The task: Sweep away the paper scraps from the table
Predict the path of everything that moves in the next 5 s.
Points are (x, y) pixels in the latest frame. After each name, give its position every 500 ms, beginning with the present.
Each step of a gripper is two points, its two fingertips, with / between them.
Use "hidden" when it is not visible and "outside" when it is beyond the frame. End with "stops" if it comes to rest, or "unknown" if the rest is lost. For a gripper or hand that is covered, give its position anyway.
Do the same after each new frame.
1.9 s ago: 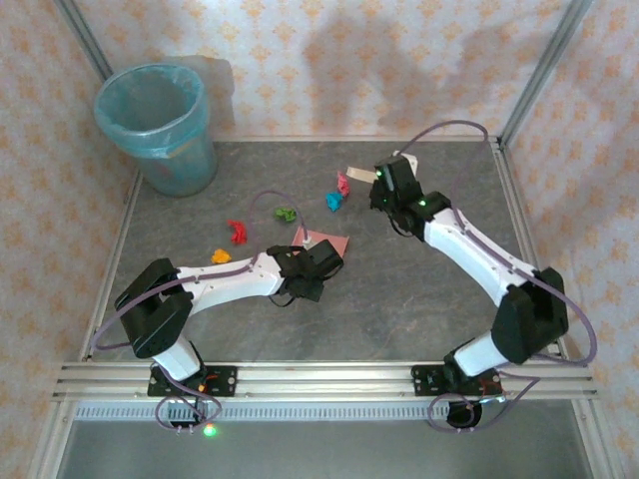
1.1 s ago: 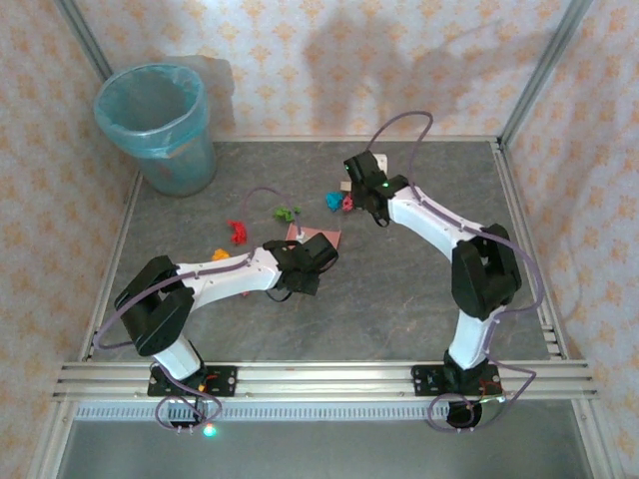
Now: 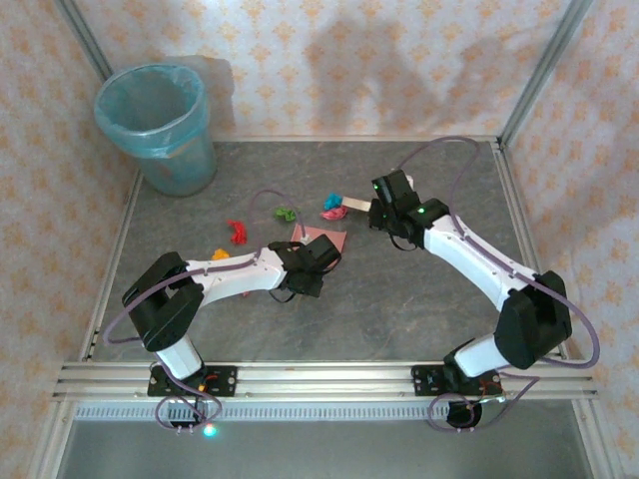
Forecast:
cream hand brush: (363, 208) (356, 214) (355, 204) (353, 194) (350, 196) (347, 199) (344, 202) (336, 217) (332, 223) (354, 203) (361, 212)
pink paper scrap: (334, 213) (326, 217) (323, 217) (321, 218) (318, 218) (314, 219) (310, 220) hidden hidden hidden hidden
blue paper scrap: (333, 201) (332, 202) (332, 202) (332, 202) (335, 209) (338, 216) (341, 223) hidden hidden (344, 218) (344, 220)
robot's right gripper: (378, 214)/(385, 215) (372, 218)/(379, 219) (373, 234)/(380, 234) (369, 200)/(377, 201) (352, 201)/(359, 200) (359, 220)/(366, 219) (356, 203)/(363, 202) (338, 214)/(345, 212) (345, 227)/(352, 224) (384, 207)/(392, 207) (391, 214)/(397, 216)

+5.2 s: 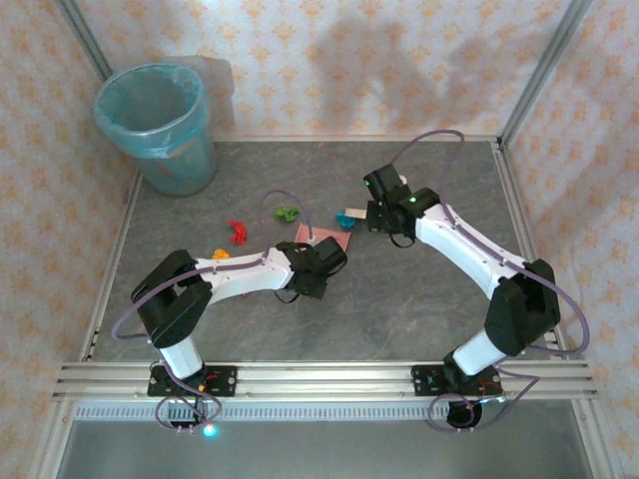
pink dustpan: (321, 247) (321, 247) (320, 247) (319, 247) (316, 245) (310, 231) (271, 173) (233, 116) (199, 70) (178, 56) (173, 53)
cream hand brush: (364, 216) (354, 229) (359, 242) (376, 219) (386, 219) (383, 222) stops
blue paper scrap: (344, 221) (339, 231) hidden (332, 242) (331, 240) (327, 228) hidden hidden hidden (173, 67) (170, 60)
robot's left gripper: (306, 282)/(312, 284) (305, 281)/(311, 284) (304, 281)/(310, 284) (304, 281)/(310, 284) (302, 279)/(308, 281) (301, 265)/(307, 267) (293, 223)/(300, 224) (234, 156)/(242, 154) (204, 125)/(211, 121) (192, 101)/(197, 95) (192, 89)/(194, 82)
robot's right gripper: (379, 219)/(386, 219) (369, 230)/(376, 229) (375, 246)/(382, 245) (393, 232)/(401, 232) (400, 233)/(407, 235) (397, 238)/(403, 240) (399, 236)/(405, 239) (396, 237)/(401, 240) stops

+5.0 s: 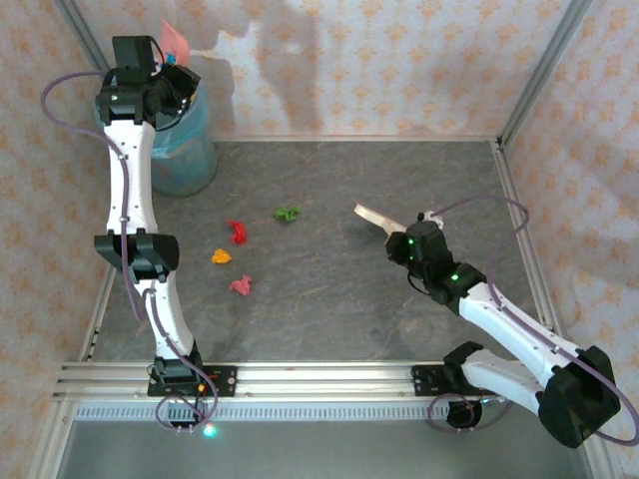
pink dustpan: (174, 52) (167, 66) (169, 59) (171, 55) (201, 85) (256, 161) (239, 180) (204, 185) (170, 190) (160, 192) (158, 194)
cream hand brush: (380, 222) (380, 222) (380, 222) (380, 222) (381, 221) (382, 220) (349, 236) (307, 256) (265, 276) (243, 294) (296, 268)
pink paper scrap: (241, 286) (241, 286) (241, 286) (241, 286) (241, 286) (241, 286) hidden hidden hidden hidden (290, 283)
robot's left gripper: (191, 89)/(194, 82) (186, 95)/(187, 87) (192, 90)/(192, 83) (182, 84)/(182, 77) (228, 108)/(230, 101) (269, 201)/(275, 198) (248, 235)/(254, 233) (227, 235)/(233, 233) (199, 237)/(205, 233) (194, 237)/(201, 233) (191, 239)/(197, 235)
robot's right gripper: (394, 238)/(400, 241) (394, 238)/(400, 241) (394, 238)/(400, 241) (394, 238)/(400, 241) (394, 238)/(400, 241) (395, 237)/(401, 240) (396, 237)/(401, 240) (353, 245)/(359, 244) (297, 283)/(302, 278) (264, 304)/(268, 297) (323, 275)/(328, 269)

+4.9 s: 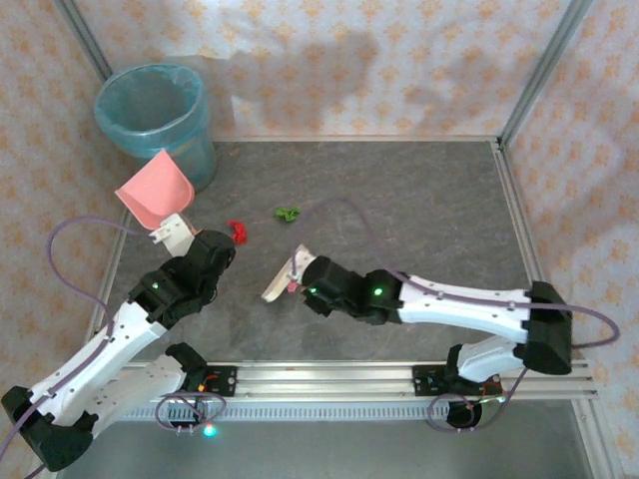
pink dustpan: (159, 194) (156, 197) (154, 197) (154, 197) (165, 194) (179, 189) (167, 193) (174, 193) (199, 190) (238, 178) (292, 206)
cream hand brush: (288, 274) (330, 241) (281, 279) (291, 277) (304, 256) (318, 232) (293, 219) (289, 209) (331, 204) (371, 174) (388, 176)
green paper scrap: (287, 214) (287, 214) (287, 214) (287, 214) (287, 214) (287, 214) hidden (292, 214) hidden (323, 202) (323, 202)
pink paper scrap: (290, 283) (292, 282) (292, 282) (297, 270) hidden hidden (324, 236) hidden (337, 229) stops
robot's left gripper: (192, 239)/(199, 235) (190, 241)/(196, 237) (189, 241)/(196, 237) (189, 242)/(195, 238) (204, 240)/(210, 236) (217, 236)/(223, 233) (199, 237)/(205, 233) (202, 238)/(208, 235) (226, 238)/(232, 236) (254, 234)/(261, 232) (288, 244)/(295, 245)
robot's right gripper: (308, 286)/(313, 279) (352, 258)/(358, 255) (319, 282)/(325, 280) (316, 283)/(322, 284) (376, 250)/(379, 255) (366, 242)/(369, 247) (317, 227)/(320, 233) (305, 214)/(307, 220) (343, 212)/(344, 219) (378, 195)/(379, 201) (412, 191)/(418, 195)

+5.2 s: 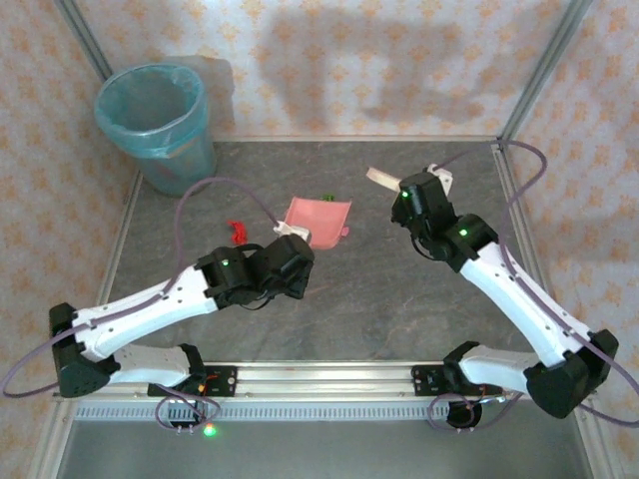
pink dustpan: (316, 226) (313, 263) (312, 269) (312, 264) (312, 261) (313, 258) (310, 257) (307, 256) (304, 254) stops
cream hand brush: (389, 183) (371, 210) (363, 219) (362, 220) (363, 220) (364, 221) (363, 228) (362, 235) (355, 217) (343, 182) (333, 214)
green paper scrap: (323, 202) (323, 202) (323, 202) (323, 202) (323, 202) (323, 202) (323, 202) (323, 202) (323, 202) (323, 202) (324, 223)
robot's left gripper: (296, 269)/(303, 271) (292, 302)/(298, 305) (295, 305)/(300, 307) (298, 296)/(304, 298) (298, 296)/(304, 298) (296, 296)/(302, 298) (295, 295)/(301, 297) (294, 293)/(300, 295) (291, 292)/(296, 294) (286, 290)/(292, 292) (286, 290)/(291, 292)
robot's right gripper: (404, 200)/(411, 203) (384, 219)/(391, 221) (378, 223)/(385, 223) (369, 227)/(376, 227) (362, 245)/(369, 245) (383, 229)/(390, 229) (370, 228)/(377, 228) (369, 247)/(376, 246) (391, 206)/(399, 206) (353, 181)/(359, 181) (347, 213)/(354, 212)

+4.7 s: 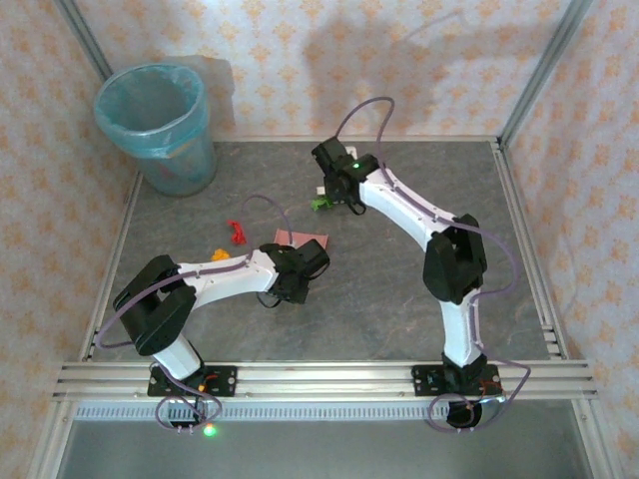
pink dustpan: (300, 252) (299, 252) (299, 253) (302, 257) (304, 258) (306, 260) (308, 258) (310, 254) (311, 260) (315, 263) (317, 261)
cream hand brush: (333, 194) (333, 228) (356, 219) (368, 241) (367, 241) (364, 234) (367, 239) (372, 269) (363, 261) (366, 242) (362, 233)
green paper scrap: (321, 204) (326, 235) (328, 244) (331, 248) (333, 251) (335, 253) (336, 252) (335, 246) (337, 245) (335, 240) (327, 238)
robot's left gripper: (286, 289)/(292, 291) (285, 290)/(291, 292) (286, 290)/(292, 292) (287, 294)/(293, 296) (289, 295)/(294, 297) (290, 295)/(296, 298) (293, 295)/(298, 297) (295, 291)/(301, 293) (296, 296)/(301, 298) (295, 303)/(300, 306) (301, 299)/(307, 301)
robot's right gripper: (343, 191)/(350, 191) (351, 227)/(358, 226) (366, 226)/(374, 225) (389, 246)/(397, 246) (364, 250)/(372, 250) (355, 243)/(363, 243) (387, 245)/(394, 245) (401, 280)/(409, 279) (377, 261)/(385, 261) (388, 251)/(396, 251) (373, 231)/(380, 231)

